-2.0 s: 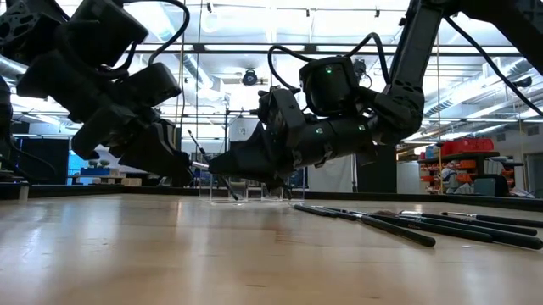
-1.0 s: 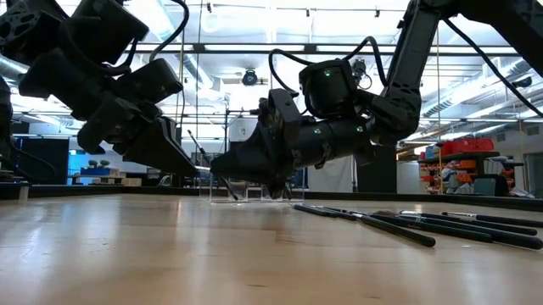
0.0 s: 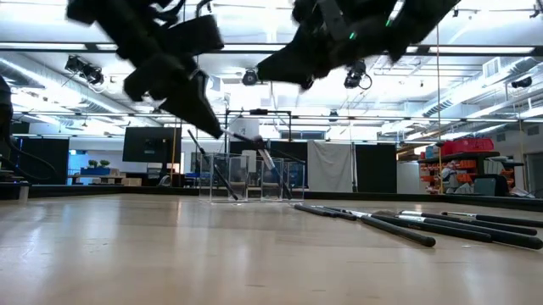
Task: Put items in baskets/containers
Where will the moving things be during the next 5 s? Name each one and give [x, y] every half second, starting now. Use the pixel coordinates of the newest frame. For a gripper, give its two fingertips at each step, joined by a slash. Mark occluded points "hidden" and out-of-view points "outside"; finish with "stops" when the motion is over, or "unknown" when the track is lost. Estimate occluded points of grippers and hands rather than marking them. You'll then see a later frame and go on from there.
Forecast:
black brow comb brush: [257, 144] [238, 106] [204, 110] [210, 149] [217, 159] [220, 160] stops
robot's left gripper: [221, 133]/[220, 134] [210, 88]/[210, 89] [183, 92]/[182, 92] [192, 126]/[191, 127] [204, 139]/[201, 140] [220, 110]/[216, 112] [228, 89]/[226, 91] [226, 76]/[223, 77] [255, 65]/[254, 64] [222, 61]/[220, 61] [224, 87]/[224, 88]
robot's right gripper: [261, 68]/[260, 75] [309, 42]/[310, 47] [313, 51]/[313, 56] [313, 50]/[313, 55] [312, 51]/[312, 57] [307, 77]/[307, 80] [320, 95]/[321, 96] [352, 99]/[353, 101] [386, 93]/[386, 98] [393, 82]/[391, 89] [390, 80]/[389, 87]

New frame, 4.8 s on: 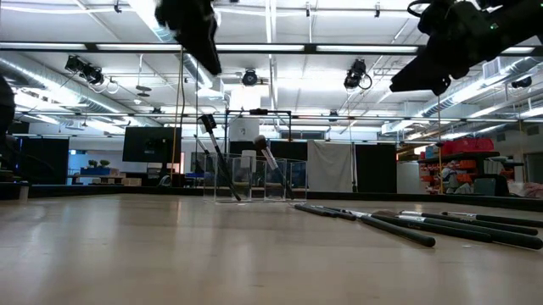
small eyeshadow brush: [494, 219] [494, 219] [494, 219] [494, 219] [494, 219] [484, 217] [441, 214] [411, 212] stops
robot's left gripper: [219, 75]/[217, 77] [237, 84]/[237, 84] [237, 86]/[237, 86] [237, 85]/[237, 86] [237, 86]/[237, 86] [237, 86]/[237, 85] [241, 94]/[243, 89] [240, 123]/[242, 121] [239, 129]/[242, 127] [243, 125]/[246, 122] [243, 125]/[247, 122]
robot's right gripper: [392, 82]/[391, 89] [413, 117]/[413, 125] [462, 181]/[463, 184] [465, 206]/[466, 206] [461, 224]/[466, 223] [441, 215]/[441, 215] [350, 176]/[350, 176] [330, 171]/[331, 171] [399, 176]/[398, 178] [406, 205]/[407, 205] [400, 197]/[402, 198]

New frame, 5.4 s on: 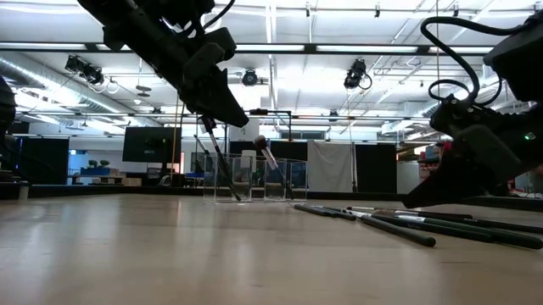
small eyeshadow brush: [411, 212] [409, 212] [408, 212] [408, 212] [408, 212] [379, 184] [334, 147] [310, 132] [311, 132] [313, 133] [315, 135]
robot's left gripper: [243, 125]/[246, 123] [243, 125]/[246, 123] [243, 125]/[246, 123] [243, 125]/[246, 122] [245, 123]/[248, 121] [264, 96]/[264, 89] [275, 114]/[275, 111] [277, 114]/[277, 109] [275, 117]/[274, 112] stops
robot's right gripper: [404, 204]/[405, 205] [392, 215]/[395, 215] [382, 226]/[387, 223] [377, 226]/[382, 223] [372, 225]/[372, 225] [343, 192]/[344, 192] [286, 116]/[286, 117] [281, 133]/[281, 134] [280, 116]/[280, 117] [280, 114]/[280, 115] [279, 117]/[280, 122]

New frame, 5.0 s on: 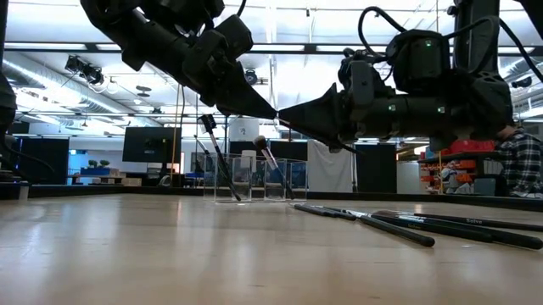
small eyeshadow brush: [315, 135] [278, 131] [252, 100] [247, 137] [245, 156] [245, 163] [245, 168] stops
slim black makeup brush: [472, 221] [472, 221] [472, 221] [472, 221] [472, 221] [472, 221] [472, 221] [467, 219] [451, 212] [416, 189] [381, 167]
robot's left gripper: [275, 115]/[274, 115] [248, 109]/[248, 109] [229, 75]/[229, 75] [229, 121]/[229, 121] [233, 136]/[233, 136] [240, 128]/[241, 128] [254, 119]/[256, 119] [270, 106]/[272, 105] [271, 105]/[273, 104] [283, 97]/[283, 91] [308, 139]/[309, 135]
robot's right gripper: [279, 117]/[280, 122] [285, 70]/[288, 75] [291, 96]/[291, 99] [291, 99]/[292, 105] [315, 139]/[314, 144] [384, 161]/[378, 169] [420, 182]/[421, 185] [416, 217]/[416, 216] [400, 230]/[400, 228] [355, 187]/[355, 186] [325, 149]/[325, 149]

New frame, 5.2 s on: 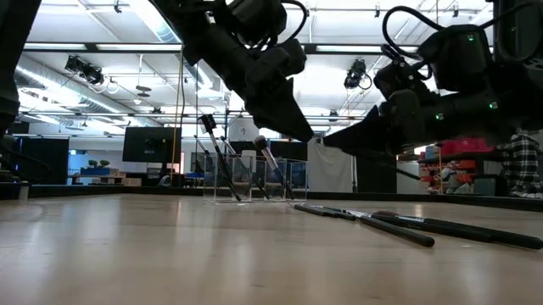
slim black makeup brush: [367, 158] [326, 125] [290, 122] [263, 132] [268, 155] [274, 162] [280, 169] stops
robot's left gripper: [308, 140]/[311, 136] [285, 87]/[287, 84] [284, 65]/[286, 62] [278, 42]/[280, 39] [276, 46]/[277, 42] [276, 46]/[277, 42] [264, 59]/[264, 56] stops
robot's right gripper: [323, 143]/[323, 143] [293, 110]/[293, 111] [259, 74]/[259, 74] [245, 101]/[245, 101] [243, 130]/[243, 131] [240, 126]/[244, 128] [259, 73]/[261, 74] [350, 99]/[349, 103] [414, 155]/[410, 159] [432, 203]/[429, 204] [428, 199]/[425, 202]

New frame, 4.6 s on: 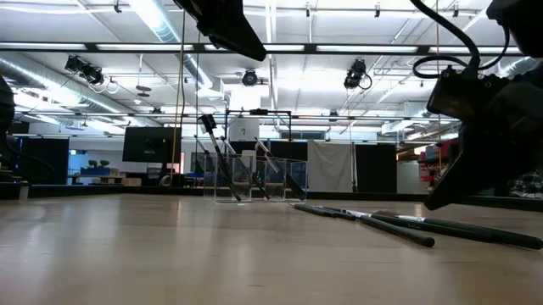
large powder brush: [458, 228] [458, 228] [458, 228] [448, 223] [436, 219] [436, 219] [419, 217] [410, 216] [393, 209] [366, 195] [350, 186]
robot's left gripper: [264, 58]/[264, 55] [264, 58]/[264, 55] [264, 58]/[264, 55] [264, 58]/[265, 55] [264, 58]/[265, 54] [266, 56]/[267, 52] [270, 51]/[271, 47] [274, 47]/[275, 42] [278, 72]/[279, 66] [313, 140]/[312, 141] [315, 155]/[312, 158]
robot's right gripper: [431, 203]/[427, 204] [428, 199]/[425, 201] [406, 198]/[404, 202] [399, 227]/[397, 224] [387, 194]/[385, 191] [430, 185]/[429, 188] [415, 222]/[415, 220] [412, 235]/[411, 234] [393, 217]/[392, 216] [350, 189]/[351, 189] [332, 182]/[333, 182]

